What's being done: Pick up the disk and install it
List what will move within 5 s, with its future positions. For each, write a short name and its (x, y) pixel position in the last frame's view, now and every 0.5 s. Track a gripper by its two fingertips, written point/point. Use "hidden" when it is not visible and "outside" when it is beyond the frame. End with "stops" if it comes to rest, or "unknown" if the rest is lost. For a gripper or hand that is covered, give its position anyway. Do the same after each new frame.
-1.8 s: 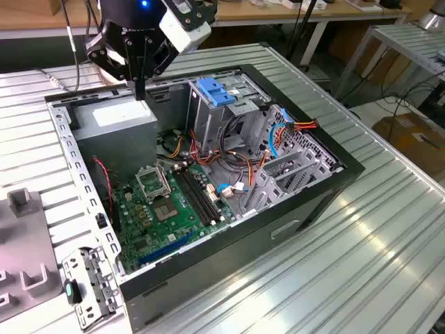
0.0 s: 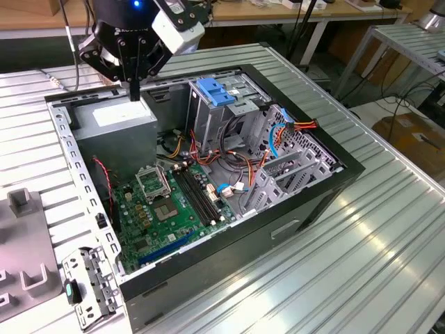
gripper: (135, 100)/(135, 100) (131, 101)/(131, 101) (127, 102)/(126, 102) (122, 103)/(122, 103) (119, 104)/(119, 104) (119, 104)/(118, 104) (116, 104)/(116, 104) (114, 105)/(113, 105) (111, 105)/(110, 105) (105, 105)/(104, 105) (96, 105)/(95, 105)

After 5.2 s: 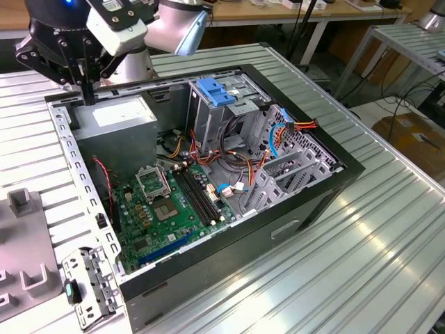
gripper: (92, 105)/(92, 105) (82, 106)/(81, 106) (70, 107)/(69, 107) (54, 109)/(54, 109) (38, 111)/(38, 111) (20, 114)/(19, 114) (11, 116)/(11, 116) (11, 116)/(10, 116) (7, 117)/(6, 117) outside outside

